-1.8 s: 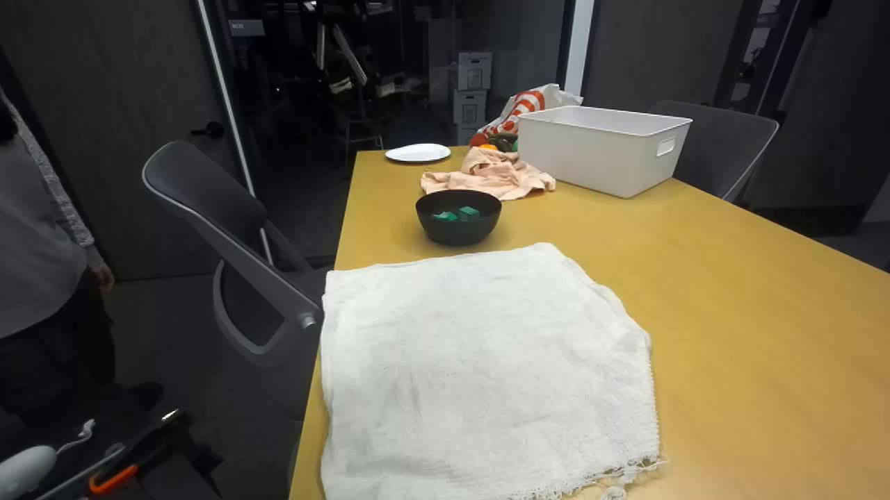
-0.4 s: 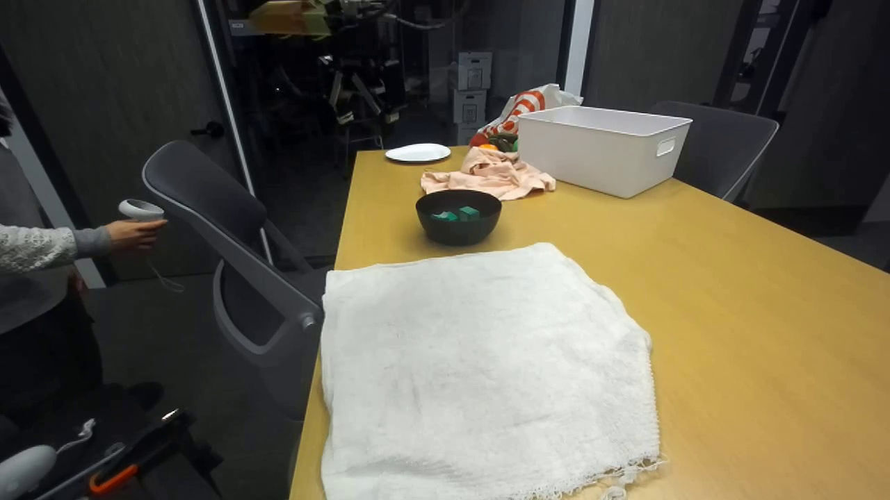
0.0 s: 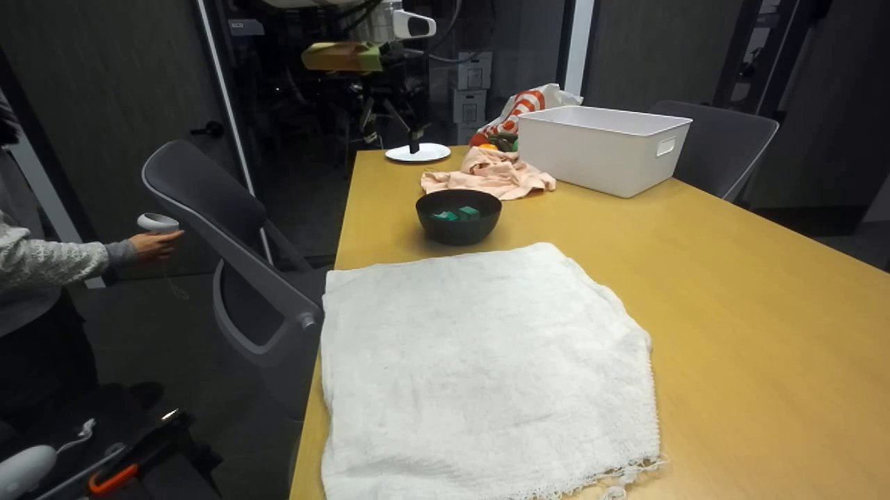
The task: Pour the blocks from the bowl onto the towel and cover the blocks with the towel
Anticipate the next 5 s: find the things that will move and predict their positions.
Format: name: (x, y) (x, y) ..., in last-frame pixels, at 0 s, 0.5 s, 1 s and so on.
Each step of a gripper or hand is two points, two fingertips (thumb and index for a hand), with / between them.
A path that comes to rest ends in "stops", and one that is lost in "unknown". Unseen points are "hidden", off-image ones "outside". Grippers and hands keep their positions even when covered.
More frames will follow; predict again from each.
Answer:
black bowl: (458, 217) (458, 217) (458, 217) (458, 217) (458, 213) (460, 205) (467, 179) (478, 148) (483, 135) (455, 129) (460, 149)
small green block: (469, 214) (469, 214) (469, 214) (469, 214) (467, 210) (468, 204) (477, 181) (492, 154) (499, 147) (474, 150) (480, 173)
green block: (445, 218) (445, 218) (445, 218) (447, 216) (447, 213) (450, 205) (460, 183) (473, 157) (476, 147) (448, 146) (454, 168)
green block: hidden hidden hidden hidden hidden (463, 204) (470, 186) (484, 160) (489, 153) (459, 154) (462, 175)
yellow block: hidden hidden hidden hidden hidden hidden hidden (499, 171) (504, 165) (473, 171) (477, 194)
yellow block: hidden hidden hidden hidden hidden (463, 210) (470, 192) (484, 168) (487, 161) (457, 162) (461, 184)
white VR controller: (159, 229) (161, 253) (155, 254) (143, 254) (134, 256) (129, 248) (114, 242) (80, 245) (36, 254) (10, 268) (5, 286)
human hand on the left: (163, 233)/(185, 233) (164, 258)/(186, 256) (154, 260)/(179, 260) (144, 259)/(167, 257) (135, 261)/(157, 259) (130, 253)/(154, 252) (113, 246)/(138, 247) (74, 250)/(101, 254) (25, 262)/(53, 272) (5, 276)/(27, 290) (3, 293)/(27, 307)
human hand on the right: outside outside (63, 258)/(75, 264) (64, 258)/(77, 265) (72, 260)/(85, 266) outside outside outside (98, 279)/(106, 287) stops
gripper: (415, 151)/(376, 147) (434, 176)/(395, 173) (458, 193)/(419, 189) (440, 210)/(403, 202) (433, 222)/(412, 219) (432, 211)/(426, 210) (429, 175)/(426, 175) (447, 139)/(444, 138) (456, 130)/(452, 129) (427, 113)/(423, 111) (440, 127)/(437, 124)

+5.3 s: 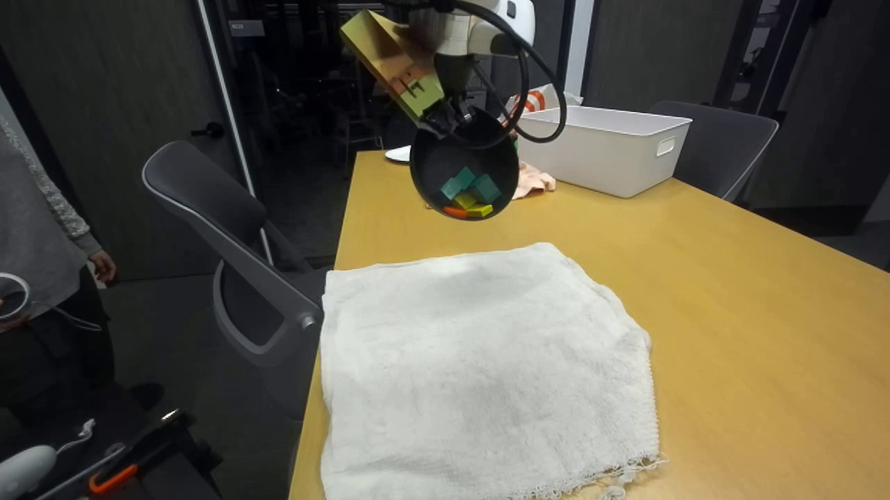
black bowl: (464, 164) (441, 158) (445, 179) (429, 179) (434, 169) (432, 156) (429, 143) (419, 144) (417, 165) (459, 192) (464, 199)
small green block: (485, 189) (464, 185) (468, 208) (456, 212) (468, 217) (488, 234) (507, 250) (517, 258) stops
green block: (459, 183) (439, 181) (444, 202) (431, 205) (440, 208) (464, 240) (489, 271) (502, 287) stops
green block: (466, 190) (428, 186) (431, 207) (419, 210) (428, 214) (446, 239) (463, 264) (473, 278) stops
yellow block: (481, 210) (458, 206) (461, 228) (452, 237) (472, 270) (476, 267) (479, 264) stops
yellow block: (466, 200) (446, 198) (450, 220) (438, 221) (447, 219) (466, 240) (484, 261) (494, 272) stops
orange round block: (455, 212) (436, 207) (441, 230) (432, 234) (447, 247) (454, 267) (461, 288) (464, 299) stops
white VR controller: (3, 299) (1, 324) (4, 339) (7, 346) (8, 363) (20, 342) (31, 321) (70, 290) (122, 261) (121, 266) (123, 253)
human hand on the left: (3, 306)/(28, 318) outside outside (4, 343)/(14, 361) outside outside outside (71, 293)/(88, 304) (118, 267)/(147, 266) (118, 270)/(145, 268) (120, 257)/(150, 254)
human hand on the right: (99, 275)/(107, 283) (97, 272)/(105, 280) (96, 269)/(104, 278) (96, 269)/(104, 277) (95, 267)/(104, 275) (95, 267)/(104, 276) (95, 268)/(104, 276) (91, 265)/(101, 273) (88, 259)/(98, 266) (96, 257)/(107, 264) (95, 256)/(106, 261)
gripper: (434, 135)/(431, 131) (411, 123)/(407, 118) (422, 146)/(419, 141) (400, 140)/(396, 134) (416, 126)/(414, 120) (432, 108)/(430, 102) (423, 96)/(421, 90) (407, 111)/(405, 106) (380, 132)/(377, 128) (429, 180)/(425, 178) (429, 191)/(425, 190)

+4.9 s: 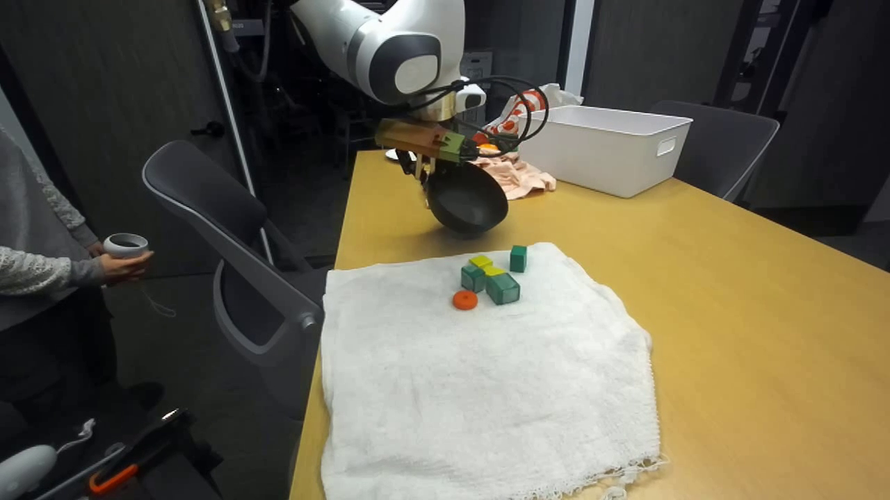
white VR controller: (125, 253) (111, 251) (94, 264) (69, 238) (72, 250) (76, 271) (63, 278) (54, 296) stops
human hand on the left: (122, 257)/(152, 254) (108, 256)/(136, 257) (86, 269)/(119, 273) (63, 243)/(97, 246) (66, 256)/(98, 260) (69, 278)/(99, 284) (55, 286)/(86, 291) (44, 302)/(75, 311) (44, 307)/(77, 314) (42, 299)/(77, 303) (42, 302)/(77, 305)
human hand on the right: (95, 256)/(106, 261) outside outside (95, 278)/(103, 287) outside outside (102, 265)/(113, 272) stops
gripper: (432, 192)/(428, 191) (440, 198)/(417, 193) (465, 165)/(426, 154) (482, 165)/(442, 153) (547, 159)/(503, 155) (609, 181)/(561, 178) (630, 211)/(581, 205) (600, 234)/(555, 223) (604, 266)/(557, 251) (577, 265)/(533, 248) (574, 269)/(529, 253)

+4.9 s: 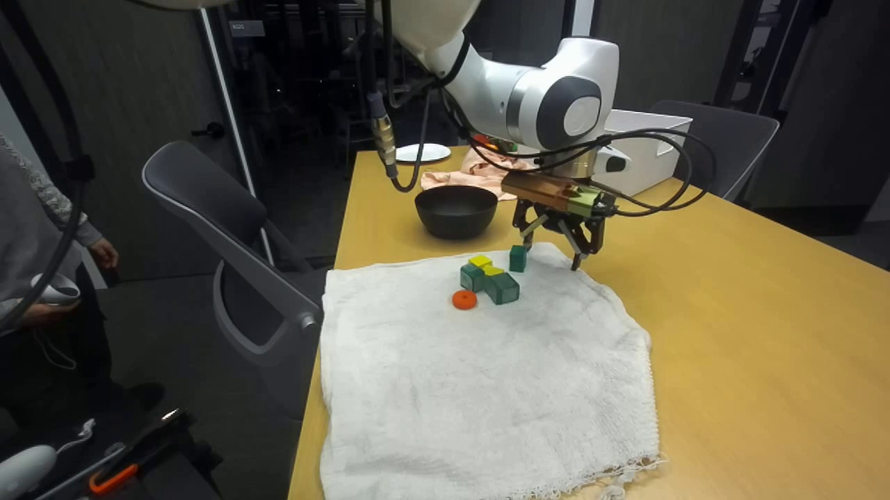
white towel: (483, 372) (483, 372) (486, 368) (496, 359) (509, 347) (516, 341) (509, 349) (496, 362) (492, 364) stops
small green block: (517, 258) (519, 258) (522, 256) (521, 248) (530, 238) (535, 233) (535, 233) hidden hidden hidden hidden
green block: (502, 287) (502, 287) (505, 285) (518, 283) (538, 283) (541, 286) (533, 289) hidden hidden hidden hidden
green block: (473, 278) (473, 277) (477, 275) (491, 272) (512, 271) (516, 274) (506, 278) hidden hidden hidden hidden
yellow block: (481, 262) (482, 262) (488, 261) (502, 259) (522, 256) (533, 254) hidden (559, 278) stops
yellow block: (494, 272) (494, 272) (498, 270) (512, 267) (532, 264) (530, 264) (515, 267) hidden hidden hidden hidden
orange round block: (464, 299) (464, 299) (468, 298) (481, 294) (500, 291) (509, 291) (507, 295) (505, 296) hidden hidden hidden
white VR controller: (53, 293) (53, 294) (51, 285) (41, 267) (18, 260) (6, 257) hidden hidden hidden (17, 248) (35, 208)
human hand on the left: (42, 301)/(78, 304) (42, 302)/(76, 306) (39, 291)/(73, 297) (27, 273)/(59, 284) (11, 268)/(34, 278) (3, 265)/(21, 275) outside outside outside (8, 256)/(28, 265) (29, 217)/(56, 220)
gripper: (574, 269)/(529, 253) (570, 267)/(538, 256) (558, 260)/(554, 259) (572, 230)/(568, 229) (605, 214)/(600, 214) (593, 214)/(589, 215) (568, 228)/(563, 228) (501, 292)/(497, 291) (458, 295)/(453, 290) (507, 273)/(481, 253) (496, 219)/(463, 199)

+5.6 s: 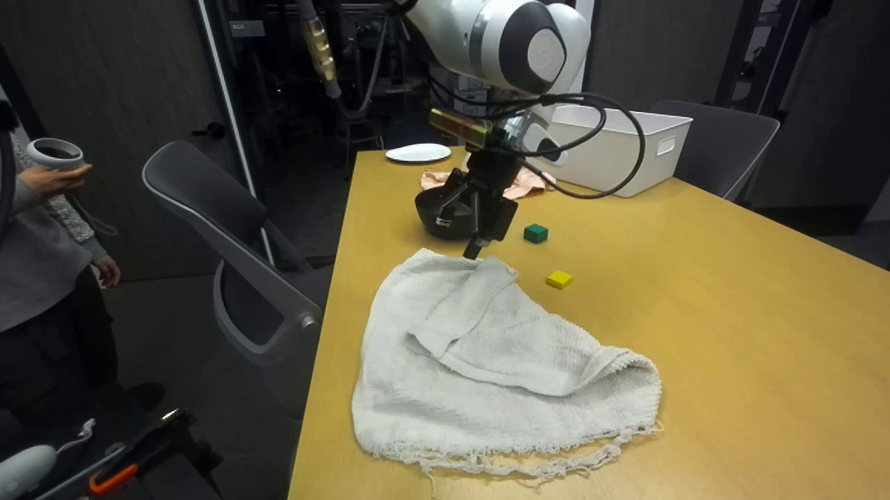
white towel: (489, 365) (489, 365) (489, 351) (489, 337) (489, 328) (486, 360) (480, 371) (473, 376) stops
white VR controller: (56, 161) (50, 170) (36, 168) (20, 164) (7, 161) hidden hidden hidden hidden (3, 144) (14, 168)
human hand on the left: (53, 169)/(90, 167) (52, 176)/(81, 171) (36, 172)/(62, 170) (19, 168)/(41, 169) (4, 164)/(24, 168) outside outside outside outside (7, 152)/(23, 142) (20, 172)/(50, 166)
gripper: (470, 259)/(441, 234) (449, 285)/(426, 257) (445, 287)/(433, 271) (464, 261)/(461, 258) (514, 243)/(511, 239) (553, 293)/(551, 288) (535, 369)/(536, 361) (534, 341)/(534, 315) (480, 285)/(466, 255) (433, 304)/(405, 270) (453, 317)/(421, 287)

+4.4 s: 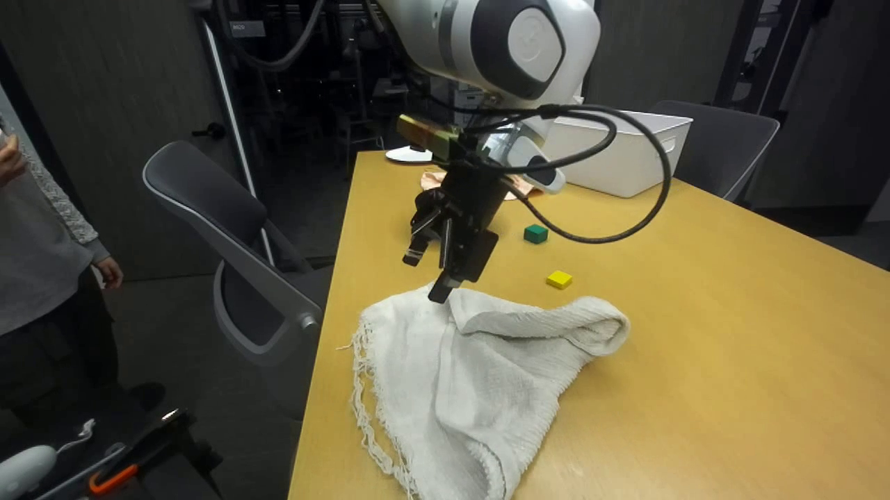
white towel: (473, 376) (473, 376) (475, 372) (471, 355) (487, 318) (528, 305) (589, 325) (593, 380) (566, 369) (536, 354) (518, 349)
white VR controller: (0, 139) (13, 166) (16, 162) (10, 140) hidden hidden hidden (0, 194) hidden hidden hidden
human hand on the left: (4, 147)/(17, 136) (19, 171)/(48, 165) (20, 165)/(49, 160) (11, 140)/(40, 136) outside outside outside (0, 203)/(13, 207) outside outside outside
gripper: (437, 300)/(412, 267) (450, 311)/(417, 280) (455, 317)/(427, 291) (456, 300)/(447, 292) (490, 250)/(489, 249) (555, 226)/(553, 225) (654, 264)/(652, 262) (573, 346)/(572, 345) (528, 370)/(523, 363) (483, 340)/(466, 311) (500, 244)/(473, 211)

